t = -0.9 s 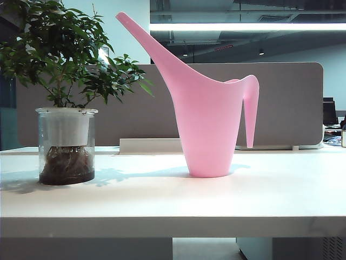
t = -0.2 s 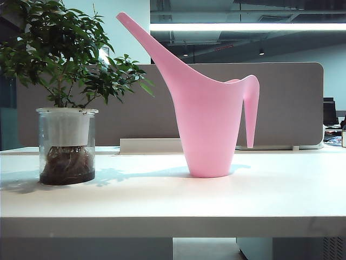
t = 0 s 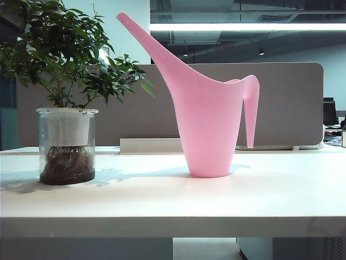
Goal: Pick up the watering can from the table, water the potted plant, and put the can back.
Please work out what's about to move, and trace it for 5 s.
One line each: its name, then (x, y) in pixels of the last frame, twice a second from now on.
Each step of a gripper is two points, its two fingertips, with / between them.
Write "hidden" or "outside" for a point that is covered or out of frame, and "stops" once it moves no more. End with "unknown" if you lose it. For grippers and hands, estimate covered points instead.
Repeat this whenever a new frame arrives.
pink watering can: (204, 109) (204, 109) (204, 109) (204, 109) (204, 109) (204, 109) (206, 101) (213, 65) (212, 34) (203, 43) (203, 37)
robot's right gripper: outside outside outside outside (276, 99)/(293, 101) (260, 96)/(276, 98) (238, 106)/(253, 107) (244, 100)/(251, 100) (252, 13)/(261, 10) outside outside

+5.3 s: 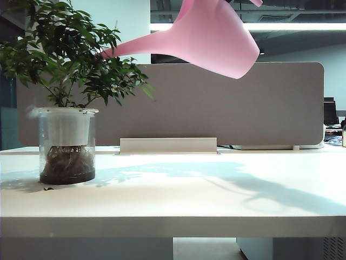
pink watering can: (203, 32) (213, 69) (220, 101) (219, 111) stops
robot's right gripper: outside (244, 58)/(254, 55) (268, 93)/(280, 92) (255, 92)/(288, 92) (266, 67)/(302, 68) (337, 44)/(339, 44) outside outside stops

